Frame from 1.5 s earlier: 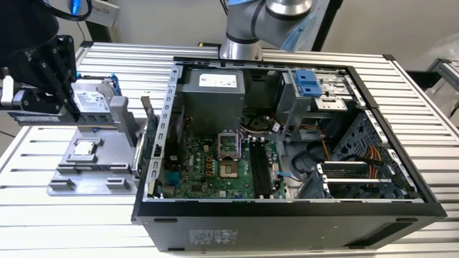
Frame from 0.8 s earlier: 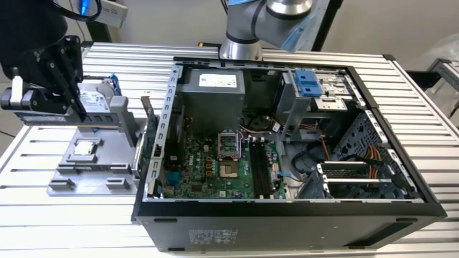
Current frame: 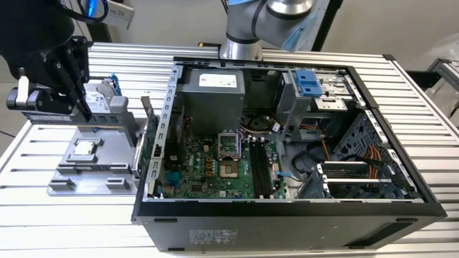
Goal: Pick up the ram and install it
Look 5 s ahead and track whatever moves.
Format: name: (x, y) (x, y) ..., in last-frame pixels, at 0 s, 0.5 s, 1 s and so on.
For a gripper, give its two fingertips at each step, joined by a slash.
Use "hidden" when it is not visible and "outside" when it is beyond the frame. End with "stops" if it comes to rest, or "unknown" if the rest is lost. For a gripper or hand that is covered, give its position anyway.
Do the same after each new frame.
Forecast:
RAM stick: (75, 119) (79, 119) (84, 119) (87, 119) (90, 119) (94, 119) (96, 119) (98, 119) (101, 119) (103, 119) (105, 119)
gripper: (83, 118)/(83, 118) (86, 118)/(86, 118) (91, 118)/(91, 118) (94, 118)/(94, 118) (98, 118)/(98, 118) (101, 118)/(101, 118) (104, 118)/(104, 118) (106, 118)/(106, 118) (109, 118)/(109, 118) (111, 118)/(111, 118) (113, 118)/(113, 118)

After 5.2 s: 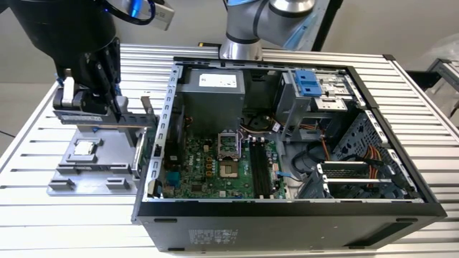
RAM stick: (106, 119) (108, 119) (110, 119) (112, 119) (114, 119) (116, 119) (119, 119) (122, 119) (125, 119) (128, 119) (131, 119)
gripper: (113, 118)/(113, 118) (115, 118)/(115, 118) (117, 118)/(117, 118) (120, 118)/(120, 118) (122, 118)/(122, 118) (124, 118)/(124, 118) (127, 118)/(127, 118) (131, 118)/(131, 118) (135, 118)/(135, 118) (137, 118)/(137, 118) (140, 118)/(140, 118)

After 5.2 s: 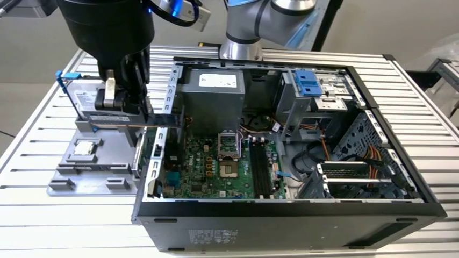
RAM stick: (132, 119) (134, 119) (137, 119) (139, 119) (141, 119) (144, 119) (148, 120) (153, 120) (157, 120) (162, 120) (168, 120)
gripper: (141, 118)/(141, 118) (144, 118)/(144, 118) (146, 118)/(146, 118) (149, 118)/(149, 118) (151, 118)/(151, 118) (154, 118)/(154, 118) (157, 118)/(157, 118) (162, 118)/(162, 118) (166, 118)/(166, 118) (171, 118)/(171, 118) (176, 118)/(176, 118)

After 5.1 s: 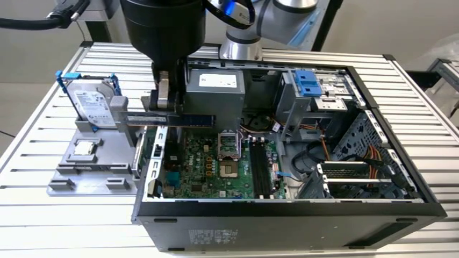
RAM stick: (169, 120) (174, 120) (178, 120) (182, 120) (186, 120) (190, 120) (194, 120) (196, 120) (199, 120) (201, 120) (203, 120)
gripper: (177, 118)/(177, 118) (182, 119)/(182, 119) (187, 119)/(187, 119) (191, 119)/(191, 119) (194, 119)/(194, 119) (198, 119)/(198, 119) (202, 119)/(202, 119) (205, 119)/(205, 119) (208, 119)/(208, 119) (210, 119)/(210, 119) (213, 119)/(213, 119)

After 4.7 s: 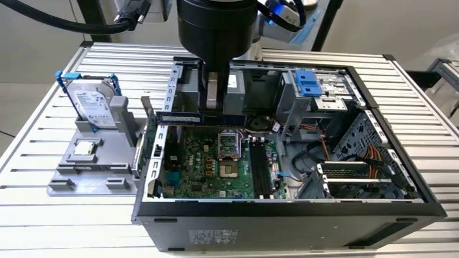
RAM stick: (202, 120) (204, 120) (206, 120) (208, 120) (210, 120) (211, 120) (213, 120) (214, 120) (216, 120) stops
gripper: (211, 119)/(211, 119) (213, 119)/(213, 119) (216, 119)/(216, 119) (217, 119)/(217, 119) (219, 119)/(219, 119) (220, 119)/(220, 119) (221, 119)/(221, 119) (223, 119)/(223, 119) (225, 119)/(225, 119) stops

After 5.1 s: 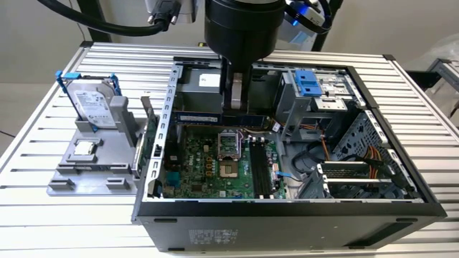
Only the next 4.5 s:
RAM stick: (219, 120) (221, 120) (223, 120) (225, 120) (226, 120) (228, 120) (229, 120) (231, 120) stops
gripper: (228, 119)/(228, 119) (230, 119)/(230, 119) (232, 119)/(232, 119) (234, 119)/(234, 119) (235, 119)/(235, 119) (237, 119)/(237, 119) (239, 119)/(239, 119) (240, 119)/(240, 119) stops

